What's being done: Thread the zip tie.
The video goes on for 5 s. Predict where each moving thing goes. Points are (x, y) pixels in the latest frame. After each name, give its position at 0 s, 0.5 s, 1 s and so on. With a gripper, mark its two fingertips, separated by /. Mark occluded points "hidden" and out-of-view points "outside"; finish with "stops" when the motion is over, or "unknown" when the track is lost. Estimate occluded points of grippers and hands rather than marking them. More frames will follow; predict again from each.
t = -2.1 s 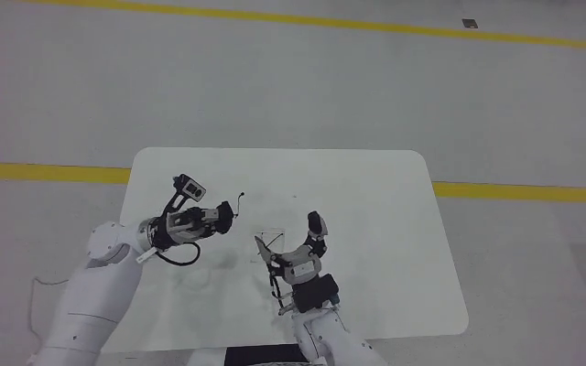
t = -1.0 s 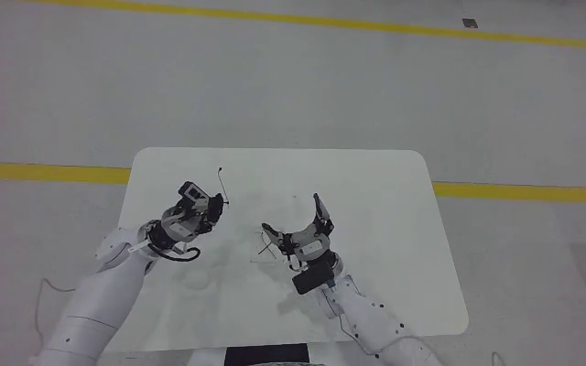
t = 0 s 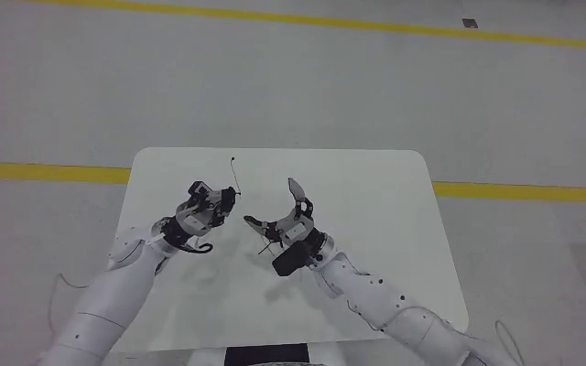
black zip tie: (235, 177) (237, 173) (237, 172) (236, 172) (235, 171) (235, 171) (235, 172) (236, 173) (236, 177) (240, 183) (244, 186)
robot's right gripper: (243, 221)/(293, 177) (237, 223)/(284, 178) (234, 222)/(279, 178) (238, 205)/(252, 190) (238, 201)/(247, 191) (236, 199)/(245, 189) (237, 195)/(245, 187) (242, 189)/(243, 188) (244, 188)/(245, 188) (251, 187)/(252, 186) (259, 188)/(260, 188)

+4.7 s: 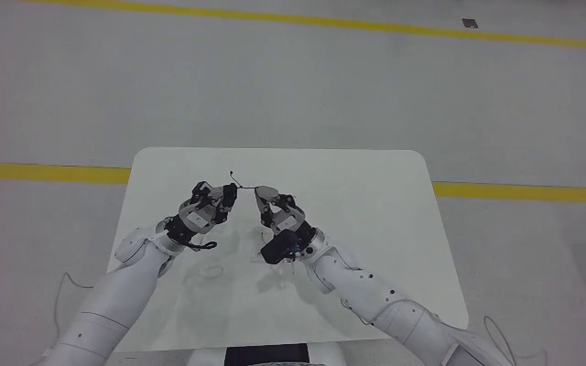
black zip tie: (243, 186) (244, 187) (246, 187) (247, 188) (248, 188) (250, 189) (253, 189) (255, 189) (255, 189) (255, 195) (255, 197)
robot's right gripper: (255, 187)/(256, 187) (260, 189)/(260, 188) (259, 190)/(259, 190) (260, 190)/(260, 189) (261, 190)/(262, 190) (263, 191)/(263, 190) (265, 190)/(265, 189) (267, 189)/(268, 189) (269, 189)/(270, 189) (279, 187)/(279, 186) (272, 199)/(300, 176)

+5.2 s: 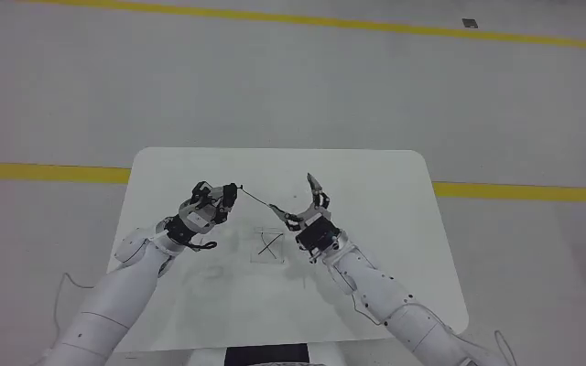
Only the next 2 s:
black zip tie: (255, 197) (254, 197) (254, 197) (244, 202) (232, 209)
black zip tie: (234, 188) (234, 188) (234, 188) (225, 195) (212, 203)
robot's left gripper: (237, 187)/(236, 187) (237, 187)/(236, 187) (237, 187)/(236, 187) (238, 191)/(237, 190) (209, 204)/(209, 203)
robot's right gripper: (269, 206)/(311, 172) (294, 195)/(327, 168) stops

